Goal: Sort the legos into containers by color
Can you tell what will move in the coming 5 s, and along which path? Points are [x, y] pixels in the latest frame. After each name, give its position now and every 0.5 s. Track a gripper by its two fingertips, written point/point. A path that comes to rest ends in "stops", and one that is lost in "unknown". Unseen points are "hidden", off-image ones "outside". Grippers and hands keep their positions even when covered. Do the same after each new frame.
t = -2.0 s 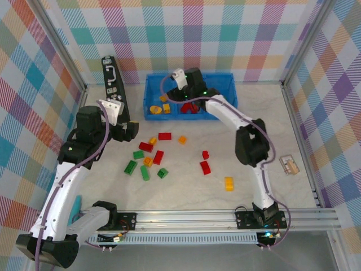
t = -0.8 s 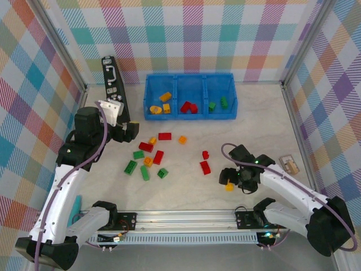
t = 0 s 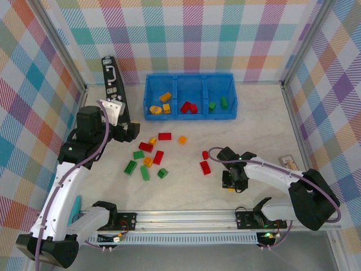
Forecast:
long yellow brick: [231, 184] hidden [166, 81] [157, 90] [157, 105] stops
robot's left gripper: [114, 116]/[136, 123] [113, 116]/[135, 123] [111, 115]/[134, 123] [110, 117]/[133, 124] [109, 117]/[132, 123] [107, 116]/[131, 123] stops
robot's right gripper: [227, 186]/[235, 187] [205, 137]/[211, 136] [168, 88]/[173, 85] [157, 93]/[163, 89] [159, 95]/[166, 90] [175, 96]/[190, 89] [202, 152]/[220, 149] [200, 156]/[214, 155] [204, 154]/[210, 153] [192, 114]/[197, 113] [184, 96]/[189, 94]

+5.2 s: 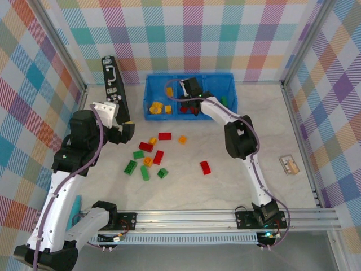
long red brick: [205, 167] [205, 167] [205, 167] [205, 167] [205, 167] [197, 139] [189, 112] hidden hidden [184, 99] [184, 99]
robot's right gripper: [183, 100]/[190, 98] [184, 100]/[193, 97] [196, 114]/[207, 111] [201, 164]/[215, 161] [201, 174]/[214, 171] [207, 171]/[212, 169] [189, 118]/[193, 116] [186, 105]/[193, 102] [185, 104]/[194, 100] [184, 104]/[193, 101] [182, 136]/[195, 136]

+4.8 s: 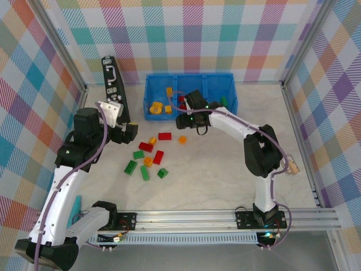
square orange brick: [182, 139] [182, 139] [182, 140] [182, 138] [182, 130] hidden hidden hidden [168, 100] stops
robot's left gripper: [111, 116]/[133, 124] [112, 117]/[134, 125] [112, 118]/[134, 126] [112, 118]/[134, 126] [112, 118]/[134, 126] [111, 118]/[133, 125] [111, 118]/[133, 125] [110, 118]/[132, 125] [110, 118]/[133, 125] [131, 120]/[152, 123] [150, 130]/[170, 133]
robot's right gripper: [181, 124]/[193, 122] [177, 135]/[190, 138] [178, 138]/[188, 140] [180, 139]/[185, 139] [180, 128]/[185, 128] [168, 90]/[173, 89] [164, 93]/[171, 90] [164, 96]/[175, 90] [169, 114]/[186, 109] [208, 114]/[230, 106] [232, 113]/[259, 104]

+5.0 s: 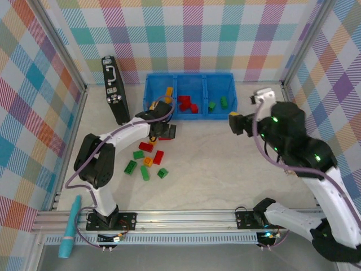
long red brick: [165, 136] [165, 136] [165, 136] [168, 137] [169, 129] hidden [192, 105] stops
robot's left gripper: [151, 130]/[170, 132] [158, 129]/[177, 131] [158, 133]/[174, 134] [161, 134]/[173, 134] [163, 125]/[174, 125] [179, 92]/[190, 90] [186, 93]/[199, 90] [180, 93]/[195, 92] [155, 117]/[173, 122] [147, 133]/[163, 137] [147, 139]/[160, 141]
robot's right gripper: [233, 113]/[259, 104] [222, 112]/[247, 102] [217, 112]/[240, 102] [215, 111]/[238, 101] [215, 111]/[238, 101] [214, 112]/[237, 101] [211, 112]/[234, 101] [210, 113]/[232, 102] [207, 113]/[228, 102] [205, 115]/[227, 104] [205, 115]/[226, 104]

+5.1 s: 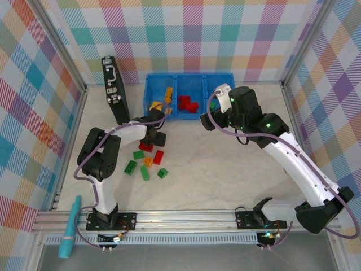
small yellow brick: [152, 141] [153, 142] [154, 137] hidden hidden hidden [154, 98] stops
robot's left gripper: [148, 139]/[160, 142] [152, 140]/[159, 141] [153, 135]/[159, 136] [156, 99]/[162, 98] [157, 99]/[167, 98] [146, 101]/[157, 100] [132, 145]/[147, 145] [137, 158]/[153, 157] [142, 160]/[155, 160] [146, 162]/[153, 162] [146, 155]/[152, 155]

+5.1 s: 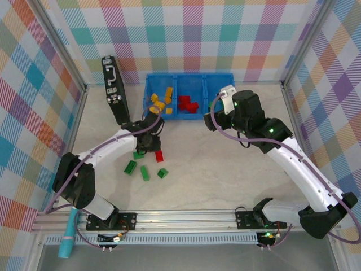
robot's left gripper: [149, 146]/[155, 147] [162, 110]/[168, 110] [160, 102]/[167, 102] [158, 106]/[168, 106] [152, 119]/[165, 119] [151, 147]/[166, 145] [155, 156]/[169, 155] [160, 157]/[166, 157] [176, 129]/[182, 129] [193, 96]/[199, 95] [191, 86]/[197, 85]

